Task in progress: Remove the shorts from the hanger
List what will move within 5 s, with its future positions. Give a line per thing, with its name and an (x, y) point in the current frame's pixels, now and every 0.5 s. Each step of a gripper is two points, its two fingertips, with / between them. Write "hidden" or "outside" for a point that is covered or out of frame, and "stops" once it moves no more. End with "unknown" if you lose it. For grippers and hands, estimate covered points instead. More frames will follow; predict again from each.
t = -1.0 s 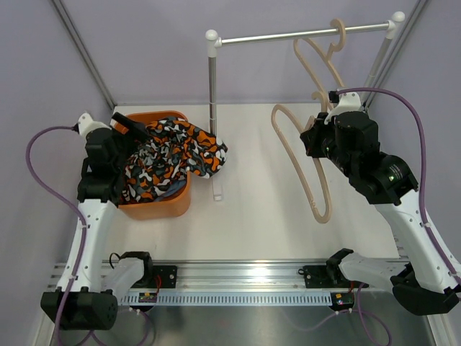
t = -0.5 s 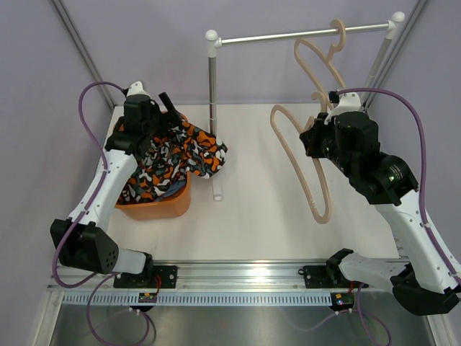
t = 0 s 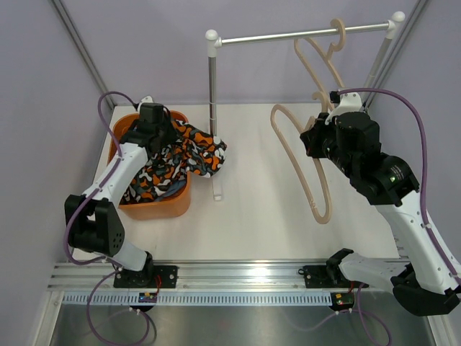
beige plastic hanger: (305, 158) (306, 159) (300, 154) (287, 125) (281, 98) (281, 82) (280, 81) (277, 85) stops
robot's left gripper: (167, 139)/(176, 134) (139, 145)/(139, 145) (130, 164)/(131, 162) (134, 177)/(152, 159) (132, 151)/(152, 133) (133, 139)/(158, 127) (138, 145)/(164, 139) (142, 150)/(168, 145) (143, 151)/(169, 146) (153, 153)/(179, 152) (152, 163)/(179, 164)
robot's right gripper: (305, 135)/(305, 135) (306, 135)/(306, 135) (299, 133)/(299, 133) (283, 104)/(283, 104) (279, 78)/(279, 78) (278, 63)/(278, 63) (277, 65)/(277, 65) (273, 68)/(275, 67) (276, 70)/(291, 69) (298, 115)/(328, 116) (303, 150)/(329, 151)

